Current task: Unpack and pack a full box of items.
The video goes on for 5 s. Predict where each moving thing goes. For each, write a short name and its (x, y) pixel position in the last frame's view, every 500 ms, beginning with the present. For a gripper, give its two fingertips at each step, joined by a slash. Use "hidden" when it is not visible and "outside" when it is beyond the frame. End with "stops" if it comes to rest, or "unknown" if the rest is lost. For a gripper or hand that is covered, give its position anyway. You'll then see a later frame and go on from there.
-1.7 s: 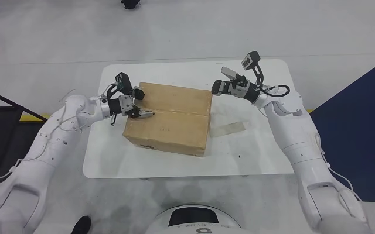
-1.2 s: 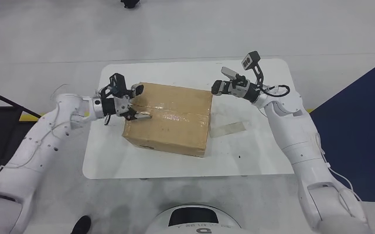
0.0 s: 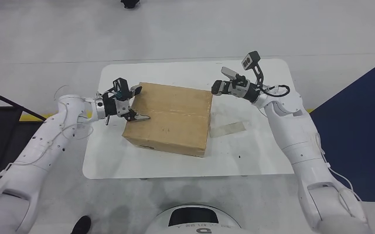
clear packing tape strip: (224, 130) (224, 130) (224, 130) (224, 130) (223, 130) (220, 125) (222, 114) (221, 110) (208, 114) (197, 117) (197, 118)
robot's left gripper: (141, 86)/(149, 119) (141, 86)/(150, 119) (141, 86)/(150, 119) (141, 86)/(150, 119) (141, 86)/(150, 119) (141, 86)/(150, 119) (141, 86)/(150, 119) (141, 86)/(150, 119) (141, 86)/(150, 119) (107, 84)/(126, 110) (129, 89)/(142, 115)
robot's right gripper: (222, 68)/(211, 86) (223, 70)/(213, 85) (232, 76)/(224, 85) (216, 115)/(231, 103) (211, 127)/(234, 110) (202, 134)/(223, 116) (211, 110)/(232, 100) (213, 112)/(238, 103) (192, 113)/(226, 102) (184, 113)/(219, 102) (184, 111)/(219, 101)

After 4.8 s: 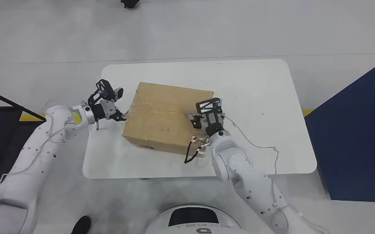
brown cardboard box: (169, 119) (179, 121) (184, 121) (188, 121) stops
clear packing tape strip: (195, 118) (201, 118) (198, 120) (192, 122) stops
robot's left gripper: (122, 89)/(137, 115) (135, 89)/(147, 117) (143, 89)/(153, 120) (145, 91)/(154, 122) (139, 90)/(150, 120) (136, 88)/(147, 118) (141, 92)/(152, 121) (141, 92)/(152, 121) (141, 93)/(152, 122) (141, 90)/(151, 122) (144, 108)/(149, 145)
robot's right gripper: (184, 112)/(218, 101) (186, 110)/(221, 101) (183, 107)/(220, 99) (175, 97)/(212, 95) (185, 89)/(217, 91) (204, 90)/(229, 95) (235, 95)/(241, 112) (230, 97)/(232, 112) (217, 98)/(221, 115) (212, 96)/(215, 114) (209, 95)/(213, 113)

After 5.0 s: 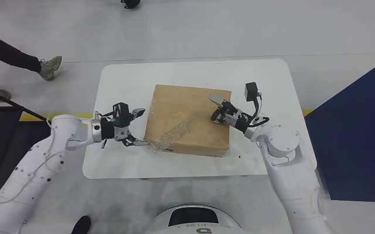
brown cardboard box: (188, 121) (188, 121) (188, 121) (188, 121) (189, 122) (187, 122) (185, 122) (185, 122) (184, 122) (182, 122) (180, 122)
clear packing tape strip: (190, 123) (190, 123) (190, 123) (189, 125) (189, 127) (185, 123) (183, 121) (183, 118) (183, 113) (181, 115) (180, 118)
robot's left gripper: (144, 108)/(149, 145) (144, 125)/(141, 165) (156, 125)/(155, 160) (162, 133)/(161, 152) (160, 139)/(160, 139) (146, 124)/(146, 124) (142, 119)/(142, 120) (142, 114)/(142, 114) (140, 103)/(141, 104) (139, 103)/(139, 104) (115, 79)/(130, 114)
robot's right gripper: (209, 95)/(213, 113) (206, 94)/(211, 113) (208, 95)/(213, 113) (210, 95)/(215, 114) (211, 96)/(214, 113) (209, 96)/(213, 114) (210, 94)/(214, 112) (210, 94)/(214, 112) (224, 87)/(219, 107) (216, 90)/(214, 112) (213, 96)/(213, 117)

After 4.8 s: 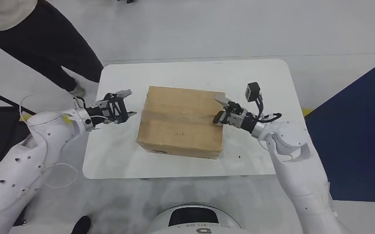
robot's left gripper: (128, 87)/(136, 113) (103, 80)/(124, 117) (106, 97)/(117, 124) (114, 106)/(118, 124) (119, 109)/(115, 102) (134, 117)/(132, 112) (137, 110)/(137, 109) (134, 108)/(134, 108) (136, 108)/(136, 108) (138, 109)/(138, 109) (140, 110)/(140, 110)
robot's right gripper: (214, 95)/(214, 116) (214, 94)/(214, 115) (213, 92)/(214, 113) (213, 91)/(214, 112) (213, 91)/(214, 112) (213, 91)/(214, 112) (213, 91)/(214, 112) (213, 91)/(214, 112) (213, 92)/(213, 113) (213, 96)/(211, 116) (205, 98)/(209, 118)

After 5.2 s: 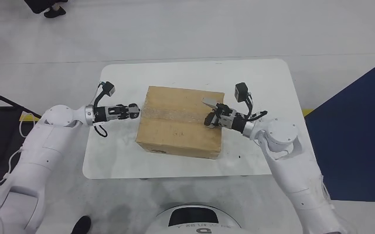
robot's left gripper: (140, 110)/(140, 110) (141, 110)/(141, 110) (141, 110)/(141, 110) (141, 110)/(141, 110) (141, 110)/(141, 110) (130, 108)/(131, 104) (126, 115)/(127, 105) (123, 114)/(123, 104) (126, 111)/(127, 102) (134, 110)/(138, 101) (139, 108)/(146, 99)
robot's right gripper: (202, 98)/(206, 119) (191, 100)/(198, 121) (172, 100)/(183, 121) (173, 98)/(183, 120) (159, 94)/(173, 117) (148, 94)/(165, 118) (138, 90)/(157, 115) (124, 91)/(145, 116) (131, 86)/(144, 111) (164, 93)/(174, 118) (193, 90)/(196, 117)

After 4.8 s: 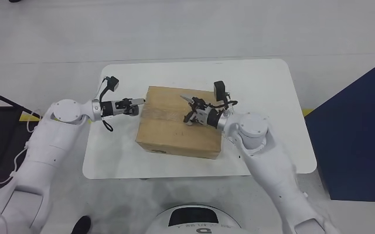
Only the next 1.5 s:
robot's left gripper: (138, 109)/(144, 100) (138, 102)/(144, 93) (127, 88)/(128, 76) (127, 80)/(116, 67)
robot's right gripper: (180, 92)/(186, 117) (208, 90)/(208, 116) (246, 82)/(235, 108) (266, 70)/(247, 92)

